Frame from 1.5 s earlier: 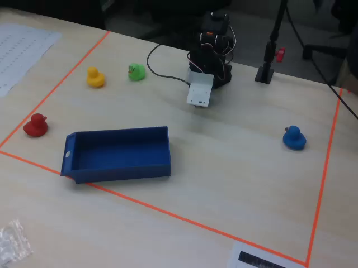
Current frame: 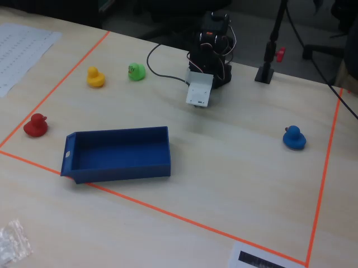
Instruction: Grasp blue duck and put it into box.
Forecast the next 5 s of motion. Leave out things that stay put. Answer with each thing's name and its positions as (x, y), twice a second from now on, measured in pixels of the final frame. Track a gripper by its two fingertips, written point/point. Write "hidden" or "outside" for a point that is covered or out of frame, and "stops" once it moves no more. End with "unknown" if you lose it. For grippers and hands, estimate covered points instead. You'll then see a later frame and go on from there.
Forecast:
blue rubber duck: (294, 138) (294, 138) (294, 138) (294, 138) (294, 138) (294, 138) (294, 138) (294, 138) hidden (189, 117) (151, 126)
gripper: (197, 107)/(197, 107) (197, 107)/(197, 107) (197, 107)/(197, 107) (208, 111)/(223, 111) (245, 110)/(275, 108) (275, 124)/(309, 125) (277, 135)/(309, 139) (279, 142)/(306, 145) (278, 142)/(284, 142) (234, 133)/(240, 134) (132, 130)/(136, 132)

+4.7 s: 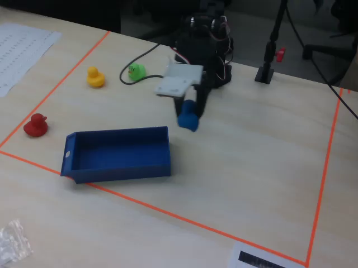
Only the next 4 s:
blue rubber duck: (189, 117) (131, 133) (137, 147) (138, 152) stops
gripper: (182, 127)/(188, 128) (125, 136)/(128, 139) (135, 151)/(138, 153) (130, 149)/(144, 156) (131, 114)/(133, 115) (188, 98)/(188, 98) (193, 105)/(193, 105) stops

